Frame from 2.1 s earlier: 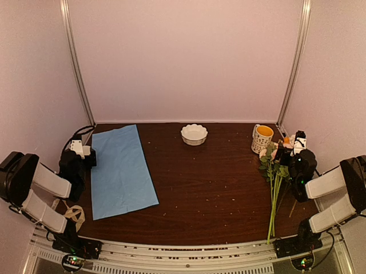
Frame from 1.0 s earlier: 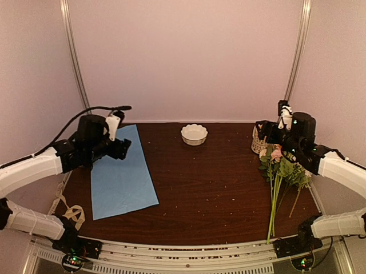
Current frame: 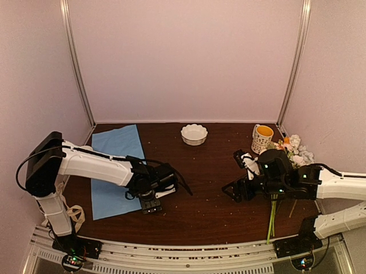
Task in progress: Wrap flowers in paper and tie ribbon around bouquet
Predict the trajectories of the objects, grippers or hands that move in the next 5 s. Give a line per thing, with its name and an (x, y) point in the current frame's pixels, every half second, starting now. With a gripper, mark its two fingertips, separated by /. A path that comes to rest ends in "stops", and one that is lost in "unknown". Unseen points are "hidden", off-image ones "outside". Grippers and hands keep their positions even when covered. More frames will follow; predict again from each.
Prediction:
blue wrapping paper: (121, 173) (120, 170) (121, 164) (136, 151) (159, 139) (168, 137) (171, 139) (174, 147) (181, 157) (184, 153) (188, 150)
robot's left gripper: (147, 189)/(153, 208) (147, 190)/(149, 199) (144, 183)/(144, 183) (154, 144)/(154, 144) (158, 121)/(158, 121) (159, 113)/(159, 113) (160, 113)/(160, 113) (159, 117)/(161, 118) (138, 132)/(155, 148) (131, 156)/(143, 167) (130, 166)/(130, 166)
robot's right gripper: (223, 189)/(237, 181) (221, 190)/(236, 181) (220, 189)/(235, 180) (213, 169)/(228, 162) (174, 182)/(189, 167) (169, 185)/(182, 171) (181, 177)/(192, 167) (193, 162)/(194, 161) (207, 114)/(207, 114) (214, 93)/(215, 93) (238, 89)/(239, 89)

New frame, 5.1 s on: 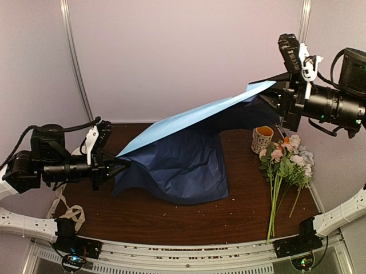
blue wrapping paper: (189, 148) (189, 149) (180, 160) (172, 165) (158, 170) (147, 175) (147, 175) (148, 179) (145, 186) (142, 194) (145, 199)
robot's left gripper: (130, 164)/(130, 164) (121, 150)/(128, 179) (120, 121)/(134, 152) (138, 130)/(138, 131) (96, 131)/(96, 131) (94, 155)/(94, 155) (95, 160)/(95, 160) (93, 164)/(93, 164) (93, 166)/(93, 166) (94, 169)/(94, 169) (92, 176)/(92, 176)
robot's right gripper: (249, 86)/(249, 85) (252, 63)/(252, 62) (197, 81)/(197, 80) (185, 87)/(185, 86) (186, 107)/(207, 82) (212, 159)/(229, 142) (212, 174)/(228, 163) (212, 175)/(229, 167) (209, 170)/(222, 169) (212, 184)/(214, 185) (210, 195)/(210, 195)

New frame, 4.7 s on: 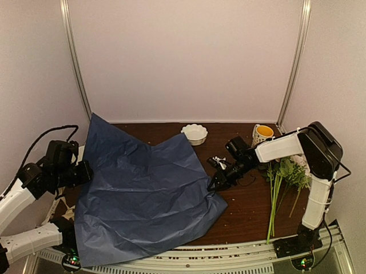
blue wrapping paper: (140, 197) (149, 200) (163, 196) (167, 190) (171, 194) (170, 196) (169, 196) (163, 196) stops
robot's left gripper: (92, 172)/(92, 172) (96, 177)/(96, 177) (118, 162)/(118, 162) (128, 160)/(128, 160) (117, 151)/(131, 153) (113, 161)/(127, 164) (116, 183)/(131, 188) (112, 171)/(127, 173) (107, 174)/(122, 178) (112, 183)/(127, 187) (111, 180)/(127, 185)
robot's right gripper: (209, 189)/(209, 190) (220, 204)/(220, 204) (233, 207)/(233, 207) (227, 209)/(227, 209) (229, 194)/(240, 194) (232, 183)/(245, 181) (224, 198)/(236, 194) (206, 196)/(217, 193) (229, 176)/(241, 175) (268, 173)/(277, 175) (271, 177)/(275, 178)

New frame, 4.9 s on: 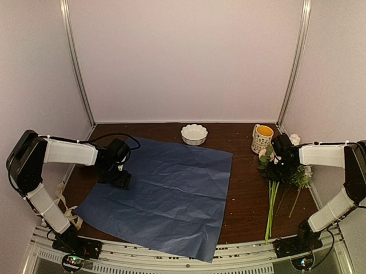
peach rose stem: (269, 179) (269, 179) (270, 179) (275, 173) (274, 137) (207, 102) (154, 99) (149, 98) (143, 131) (140, 158) (147, 163)
robot's left gripper: (111, 181)/(127, 186) (109, 160)/(127, 166) (112, 140)/(130, 146) (114, 139)/(131, 147) (114, 140)/(132, 150) (120, 138)/(133, 144) (151, 137)/(155, 144) (164, 143)/(164, 144) (157, 156)/(157, 156) (150, 173)/(150, 173) (146, 180)/(156, 172)
robot's right gripper: (270, 177)/(275, 178) (270, 175)/(276, 176) (266, 183)/(273, 183) (269, 185)/(270, 185) (286, 144)/(287, 145) (205, 123)/(206, 123) (153, 120)/(154, 120) (147, 126)/(148, 125) (166, 132)/(183, 128) (225, 145)/(243, 143) (265, 168)/(280, 170)

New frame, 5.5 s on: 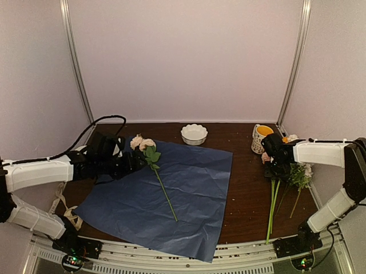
pink rose stem: (274, 180) (274, 179) (275, 177) (280, 154) (228, 128) (160, 129) (138, 138) (137, 148) (137, 158) (139, 172) (137, 174)
robot's left gripper: (132, 170)/(147, 163) (126, 169)/(142, 164) (127, 169)/(143, 165) (124, 168)/(143, 165) (119, 163)/(138, 159) (143, 160)/(153, 164) (154, 156)/(154, 156) (145, 157)/(145, 156) (145, 172)/(146, 172) (143, 178)/(152, 173) (136, 174)/(150, 166)
robot's right gripper: (271, 175)/(278, 175) (272, 179)/(272, 179) (274, 175)/(275, 175) (279, 160)/(280, 160) (239, 125)/(239, 125) (154, 141)/(154, 141) (135, 140)/(135, 140) (162, 130)/(175, 129) (227, 143)/(242, 142) (264, 168)/(274, 168) (267, 177)/(276, 178)

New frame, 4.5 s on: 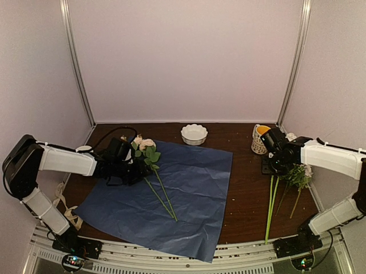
orange poppy stem: (274, 183) (274, 183) (274, 183) (278, 164) (274, 126) (200, 103) (177, 100) (170, 102) (138, 155) (143, 170) (145, 171)
robot's left gripper: (143, 178)/(153, 172) (135, 173)/(149, 166) (132, 171)/(147, 165) (131, 171)/(147, 165) (126, 163)/(145, 159) (169, 146)/(176, 158) (177, 146)/(178, 148) (176, 148)/(176, 149) (145, 169)/(145, 168) (151, 182)/(152, 181) (149, 182)/(155, 177)
robot's right gripper: (265, 169)/(275, 169) (268, 178)/(276, 178) (267, 182)/(274, 183) (271, 179)/(273, 179) (276, 130)/(277, 130) (190, 119)/(191, 118) (165, 125)/(166, 125) (165, 127)/(174, 125) (200, 116)/(216, 117) (212, 129)/(229, 129) (246, 154)/(262, 156)

